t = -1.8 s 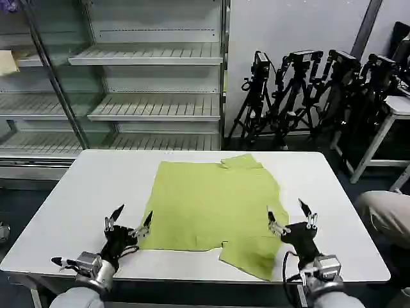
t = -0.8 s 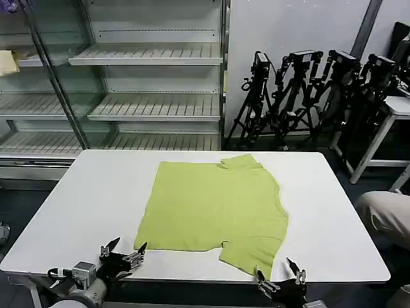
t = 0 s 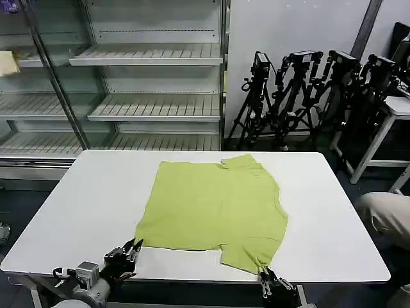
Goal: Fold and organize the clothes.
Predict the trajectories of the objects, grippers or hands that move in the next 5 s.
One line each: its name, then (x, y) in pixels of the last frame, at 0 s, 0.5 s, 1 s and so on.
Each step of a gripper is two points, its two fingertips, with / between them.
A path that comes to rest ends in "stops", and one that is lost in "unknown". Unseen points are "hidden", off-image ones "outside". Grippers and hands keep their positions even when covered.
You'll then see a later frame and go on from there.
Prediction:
lime green t-shirt: (216, 210) (217, 208) (218, 199) (218, 193) (218, 192) (217, 192) (217, 192) (218, 192) (216, 206) (214, 221) (212, 225)
robot's left gripper: (140, 243)/(141, 243) (146, 232)/(146, 232) (151, 208)/(151, 208) (155, 194)/(155, 194) (144, 196)/(164, 198) (139, 198)/(159, 201) (151, 209)/(151, 209) (153, 212)/(154, 212) (148, 226)/(148, 226) (127, 245)/(150, 250) (119, 227)/(143, 233)
robot's right gripper: (259, 266)/(259, 266) (262, 243)/(262, 243) (257, 212)/(257, 212) (258, 197)/(258, 197) (247, 197)/(268, 192) (260, 199)/(281, 194) (279, 214)/(279, 214) (280, 220)/(280, 220) (284, 231)/(284, 231) (276, 254)/(300, 248) (273, 235)/(299, 228)

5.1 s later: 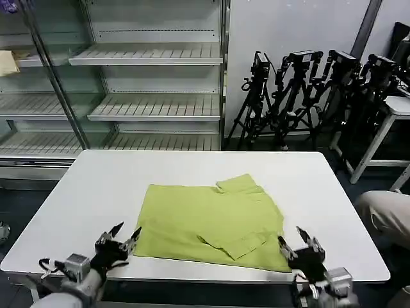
lime green t-shirt: (212, 225) (212, 225) (212, 225) (212, 225) (212, 225) (212, 226) (213, 227) (212, 230) (212, 234) stops
robot's left gripper: (121, 220)/(145, 226) (137, 193)/(158, 196) (142, 183)/(161, 185) (149, 183)/(155, 183) (154, 184)/(154, 184) (155, 185)/(155, 185) (150, 187)/(151, 187) (148, 193)/(149, 193) (146, 203)/(147, 203) (145, 207)/(146, 207) (135, 208)/(154, 213)
robot's right gripper: (270, 225)/(296, 218) (254, 182)/(275, 178) (241, 168)/(260, 165) (247, 170)/(247, 170) (244, 173)/(244, 173) (245, 172)/(245, 172) (252, 171)/(252, 171) (255, 186)/(255, 186) (259, 199)/(259, 199) (262, 204)/(262, 204) (251, 211)/(274, 206)

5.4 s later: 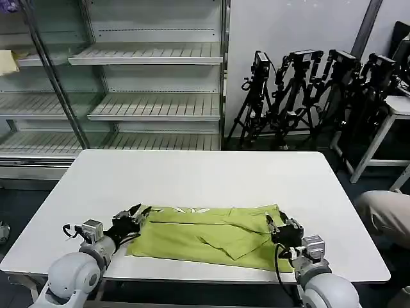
lime green t-shirt: (212, 235) (212, 235) (212, 235) (200, 233) (165, 227) (163, 224) (178, 225) (181, 226) stops
robot's left gripper: (135, 205)/(156, 209) (140, 219)/(148, 218) (149, 223)/(150, 223) (142, 218)/(142, 218) (88, 201)/(88, 201) (125, 189)/(125, 189) (183, 206)/(183, 206) (192, 204)/(205, 207) (193, 193)/(215, 198) (146, 196)/(168, 198) (154, 215)/(154, 215)
robot's right gripper: (259, 212)/(282, 207) (266, 218)/(290, 213) (269, 222)/(293, 217) (268, 223)/(292, 218) (266, 223)/(290, 218) (270, 224)/(295, 219) (273, 224)/(298, 219) (274, 224)/(298, 219) (273, 224)/(298, 219) stops

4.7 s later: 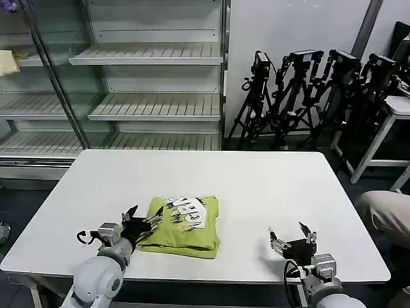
lime green t-shirt: (181, 227) (181, 227) (178, 227) (155, 221) (121, 212) (144, 208) (181, 218) (195, 223) stops
robot's left gripper: (141, 206)/(162, 207) (156, 218)/(156, 218) (158, 222)/(158, 222) (117, 208)/(117, 208) (79, 185)/(79, 185) (174, 199)/(174, 199) (214, 205)/(227, 213) (224, 194)/(246, 206) (203, 178)/(226, 188) (143, 173)/(168, 178) (124, 176)/(150, 180)
robot's right gripper: (269, 224)/(294, 219) (271, 224)/(295, 219) (271, 225)/(295, 219) (272, 224)/(296, 219) (269, 224)/(293, 219) (276, 224)/(301, 220) (278, 213)/(303, 208) (281, 201)/(307, 195) (278, 193)/(305, 188) (248, 200)/(271, 193) (227, 204)/(247, 197)

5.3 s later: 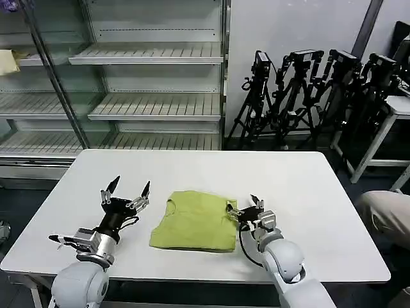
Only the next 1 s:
robot's left gripper: (123, 178)/(148, 182) (119, 177)/(144, 181) (119, 171)/(144, 177)
robot's right gripper: (227, 199)/(246, 193) (232, 195)/(251, 190) (250, 177)/(272, 171)

